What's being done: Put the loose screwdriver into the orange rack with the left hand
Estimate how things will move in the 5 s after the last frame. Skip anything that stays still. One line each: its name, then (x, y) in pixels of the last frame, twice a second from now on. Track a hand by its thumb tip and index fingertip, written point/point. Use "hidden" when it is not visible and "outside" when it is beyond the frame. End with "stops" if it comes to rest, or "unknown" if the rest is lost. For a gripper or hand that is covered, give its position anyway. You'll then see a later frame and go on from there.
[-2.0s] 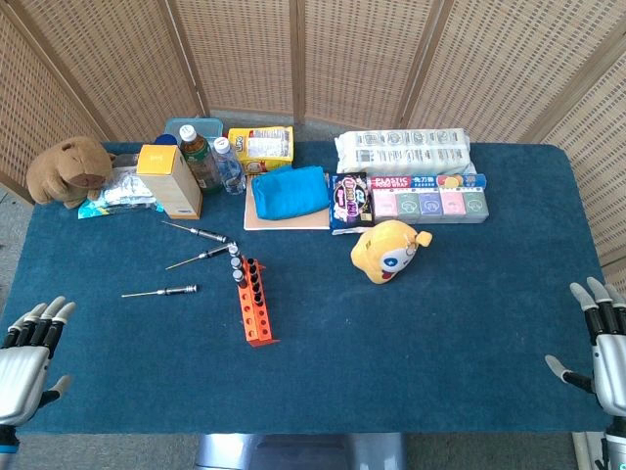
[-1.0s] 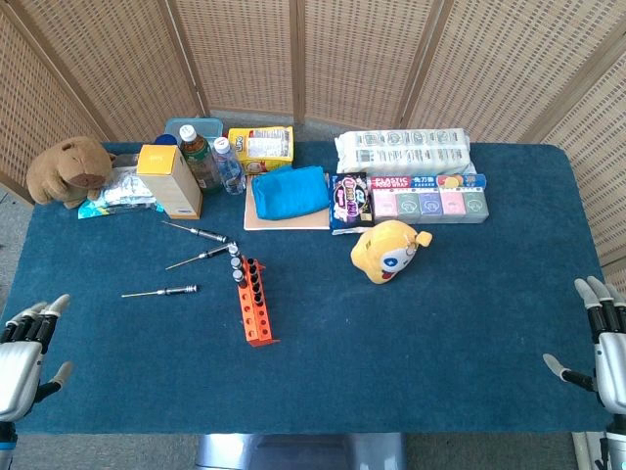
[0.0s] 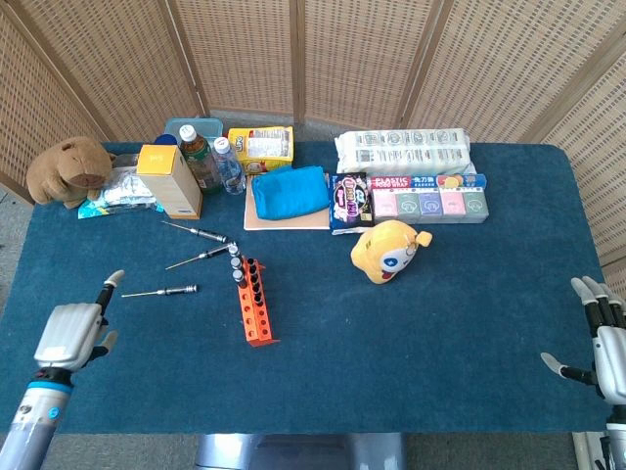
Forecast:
left hand: (114, 333)/(122, 272) (136, 319)/(143, 306) (152, 311)/(160, 269) (154, 308)/(162, 261) (162, 306)/(170, 260) (174, 304)/(182, 265) (182, 302)/(189, 269) (186, 301)/(193, 276) (189, 302)/(196, 282) (188, 302)/(195, 286) (185, 306)/(193, 287)

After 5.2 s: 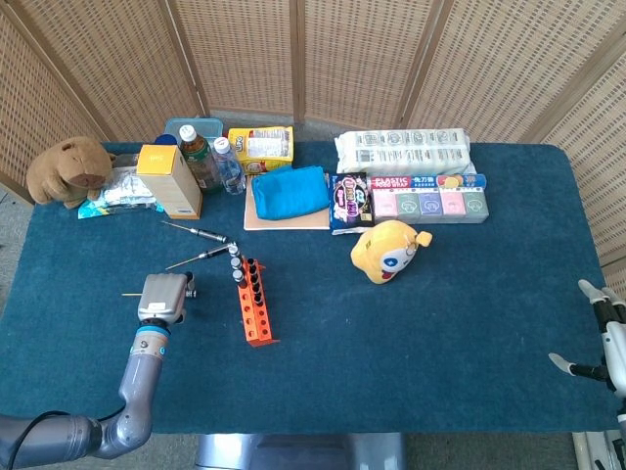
black and silver screwdriver: (165, 294) (165, 294) (165, 294) (165, 294) (165, 294) (166, 292) (166, 288) (168, 288) (160, 285) (157, 280) (186, 279)
left hand: (184, 308)/(192, 287) (180, 305)/(188, 281) (185, 301)/(195, 280) (188, 299)/(196, 284) (191, 298)/(197, 287) (191, 297)/(197, 288) (190, 295)/(196, 287) (169, 289)/(177, 279) (148, 285)/(157, 273) (142, 282)/(152, 271) (169, 279)/(179, 268)
right hand: (550, 354)/(580, 281) (549, 354)/(579, 281) (549, 354)/(578, 281) (548, 354)/(577, 281) (548, 354)/(578, 281) (548, 354)/(577, 281) (546, 354)/(575, 281) (543, 355)/(569, 282) stops

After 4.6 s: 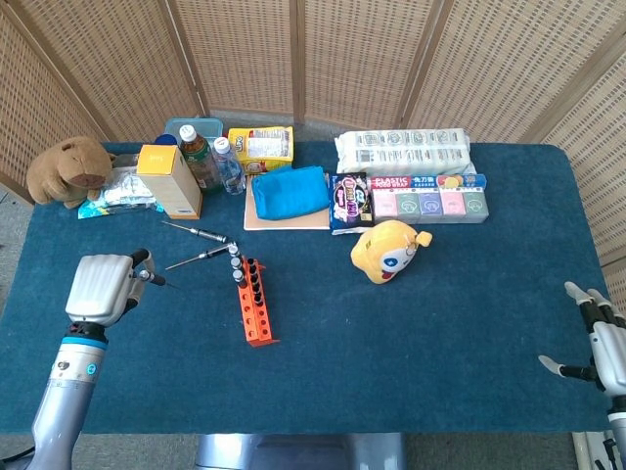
black and silver screwdriver: (156, 279) (193, 279) (220, 278) (220, 278) (209, 276) (210, 288) (212, 284) (217, 279) (225, 279) (229, 279) (232, 282)
left hand: (142, 281)/(152, 270) (175, 279)/(186, 268) (201, 277)/(212, 266) (202, 277)/(212, 267) (191, 274)/(202, 265) (192, 282)/(203, 273) (195, 279)/(206, 270) (202, 275)/(212, 265) (210, 274)/(221, 264) (214, 274)/(226, 264) (217, 277)/(228, 267)
right hand: (540, 356)/(566, 283) (543, 356)/(570, 282) (546, 354)/(575, 281) (547, 353)/(575, 281) (545, 354)/(574, 281) (545, 354)/(573, 281) (546, 354)/(574, 281) (547, 352)/(577, 280) stops

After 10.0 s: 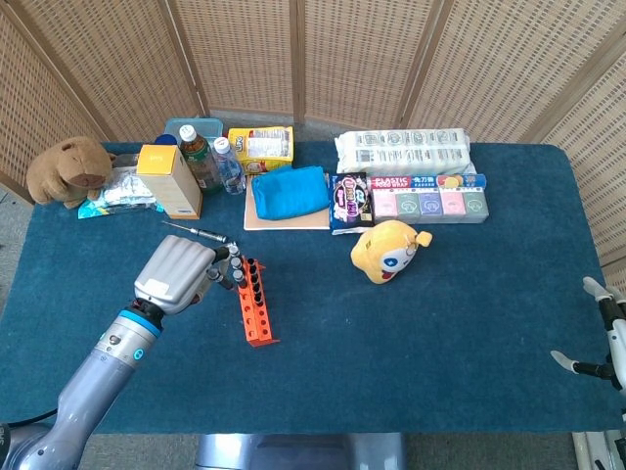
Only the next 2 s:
black and silver screwdriver: (227, 284) (244, 295) stops
left hand: (211, 279)/(224, 269) (214, 280)/(240, 243) (205, 282)/(234, 221) (138, 313)/(158, 234) (57, 380)/(55, 300)

